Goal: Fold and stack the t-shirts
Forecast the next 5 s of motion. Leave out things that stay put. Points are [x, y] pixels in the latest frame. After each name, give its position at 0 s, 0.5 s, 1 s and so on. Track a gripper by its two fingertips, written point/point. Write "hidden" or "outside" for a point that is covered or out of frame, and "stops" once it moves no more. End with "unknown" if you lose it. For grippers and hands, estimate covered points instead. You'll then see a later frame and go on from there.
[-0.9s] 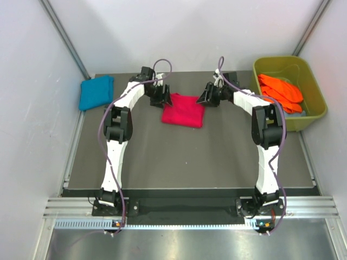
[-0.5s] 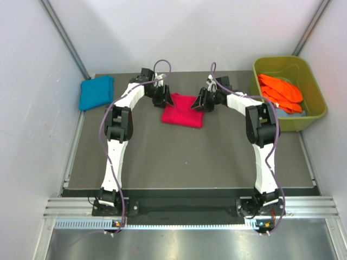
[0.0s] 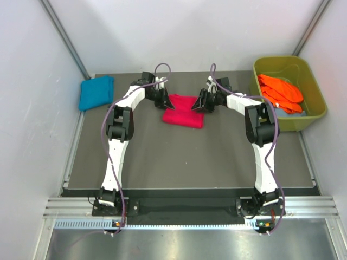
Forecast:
folded red t-shirt: [183, 111] [168, 100] [129, 94] [115, 91] [111, 88] [106, 85] [103, 84] [101, 83] [100, 84] [93, 83] [93, 84]
robot's left gripper: [174, 109]/[174, 109] [160, 94]/[160, 94] [122, 87]/[122, 87] [110, 81]/[110, 81] [104, 79]/[104, 79] [99, 74]/[99, 74] [94, 73]/[94, 73] [94, 70]/[94, 70] [95, 75]/[95, 75] [82, 76]/[82, 76] [82, 80]/[82, 80]
robot's right gripper: [191, 110]/[196, 112] [204, 89]/[213, 90] [208, 93]/[217, 93] [210, 94]/[218, 96] [210, 96]/[218, 97] stops

